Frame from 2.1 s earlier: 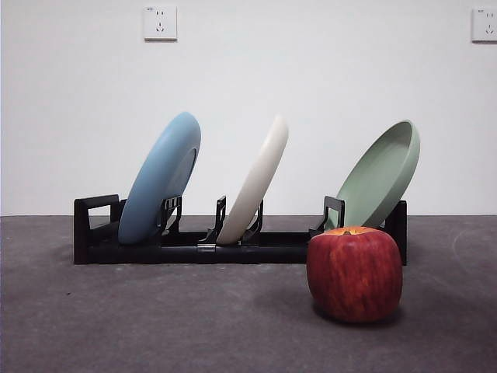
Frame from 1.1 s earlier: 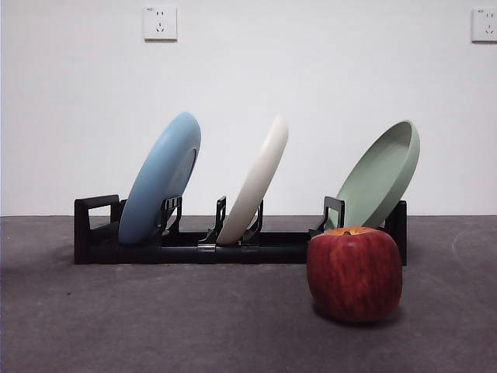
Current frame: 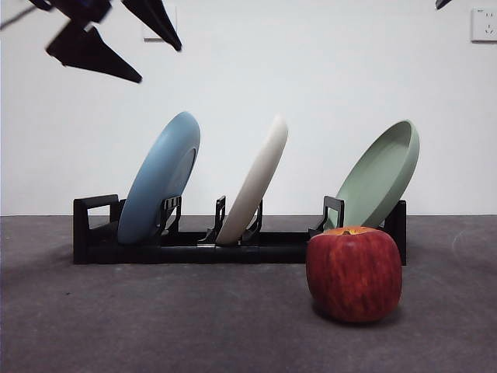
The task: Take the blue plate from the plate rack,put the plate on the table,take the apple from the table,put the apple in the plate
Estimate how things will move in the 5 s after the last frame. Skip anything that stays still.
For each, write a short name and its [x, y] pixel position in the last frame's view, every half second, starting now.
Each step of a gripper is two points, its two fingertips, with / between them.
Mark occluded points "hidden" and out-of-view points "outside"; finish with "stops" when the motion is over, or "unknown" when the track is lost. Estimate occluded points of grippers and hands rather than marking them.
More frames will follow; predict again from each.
blue plate: [159, 178] [159, 178] [161, 162] [139, 82] [76, 15] [105, 118] [131, 263] [138, 301] stops
red apple: [355, 274] [355, 274] [355, 274] [355, 274] [355, 274] [355, 274] [355, 274] [355, 274] [355, 274] [356, 274] [298, 231]
left gripper: [141, 80]/[180, 50] [166, 131]/[204, 112] [189, 112]/[195, 108] [194, 66]/[200, 63] outside [146, 97]/[154, 96] [195, 266]/[205, 264] [202, 146]/[242, 147] outside outside outside
right gripper: [436, 9]/[495, 56] [438, 11]/[495, 61] [440, 14]/[495, 64] [440, 15]/[495, 66] [442, 18]/[495, 70] [439, 19]/[495, 72] [439, 19]/[495, 72] [409, 24]/[476, 82] [355, 132]/[437, 161] [308, 274]/[403, 259] [250, 233]/[336, 224]

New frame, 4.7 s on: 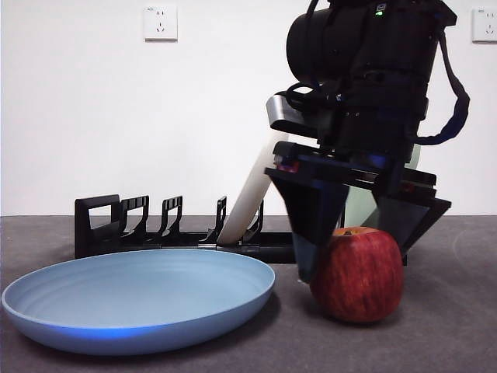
red apple: [356, 274] [247, 192] [173, 191] [145, 269] [136, 270] stops
right gripper: [305, 282]/[393, 263] [200, 190]/[286, 188] [127, 190]/[214, 187] [94, 274]/[190, 258] outside outside outside outside outside outside outside

